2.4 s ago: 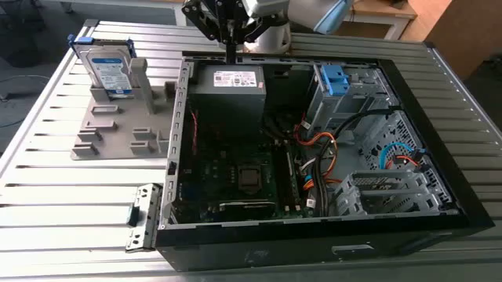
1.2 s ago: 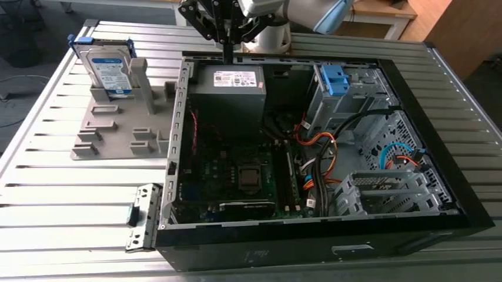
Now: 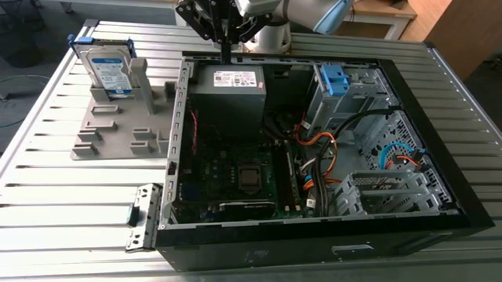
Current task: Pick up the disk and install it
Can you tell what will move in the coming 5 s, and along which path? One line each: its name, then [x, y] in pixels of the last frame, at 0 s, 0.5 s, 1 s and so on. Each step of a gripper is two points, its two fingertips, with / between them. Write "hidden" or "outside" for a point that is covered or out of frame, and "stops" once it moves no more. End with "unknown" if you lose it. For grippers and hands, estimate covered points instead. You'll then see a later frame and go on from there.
gripper: [227, 62]/[227, 62] [226, 62]/[226, 62] [226, 62]/[225, 62] [225, 62]/[224, 62] [224, 62]/[223, 62] [223, 62]/[222, 62] [222, 62]/[221, 62] [220, 62]/[220, 61] stops

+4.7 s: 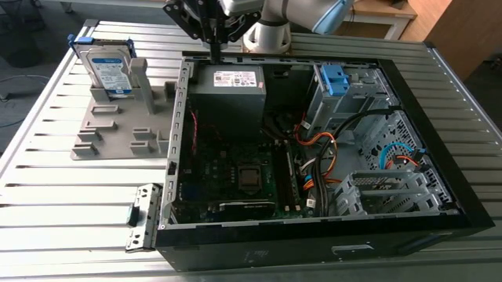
gripper: [217, 61]/[217, 61] [216, 61]/[215, 61] [215, 61]/[214, 61] [213, 61]/[213, 61] [212, 61]/[212, 61] [211, 61]/[211, 61] [210, 61]/[210, 61] stops

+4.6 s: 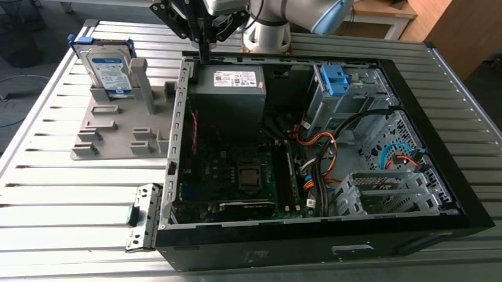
gripper: [207, 61]/[206, 61] [206, 61]/[206, 61] [205, 61]/[205, 61] [204, 61]/[204, 61] [203, 61]/[203, 61] [197, 61]/[197, 61] [196, 61]/[196, 61] [195, 61]/[194, 61] stops

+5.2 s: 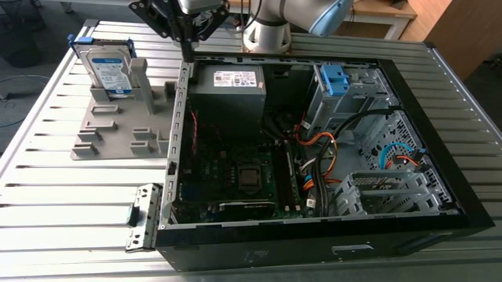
gripper: [191, 60]/[190, 60] [189, 60]/[189, 60] [188, 60]/[188, 60] [187, 60]/[186, 60] [185, 60]/[185, 60] [184, 60]/[184, 60] [183, 60]/[182, 60] [182, 60]/[181, 60] stops

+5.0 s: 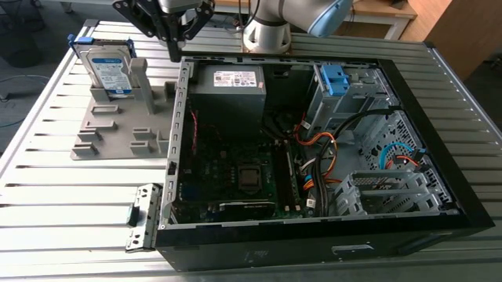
gripper: [178, 60]/[178, 60] [177, 60]/[176, 60] [175, 60]/[175, 60] [174, 60]/[174, 60] [173, 60]/[172, 60] [172, 60]/[171, 60] [171, 60]/[170, 60] [170, 60]/[169, 60] [168, 60]/[168, 60] [167, 60]/[167, 60] [156, 59]/[155, 59]

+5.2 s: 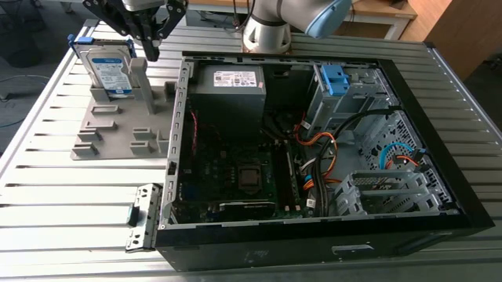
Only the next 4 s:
gripper: [155, 59]/[155, 59] [153, 59]/[153, 59] [152, 59]/[152, 59] [152, 59]/[152, 59] [149, 59]/[148, 59] [144, 59]/[144, 59] stops

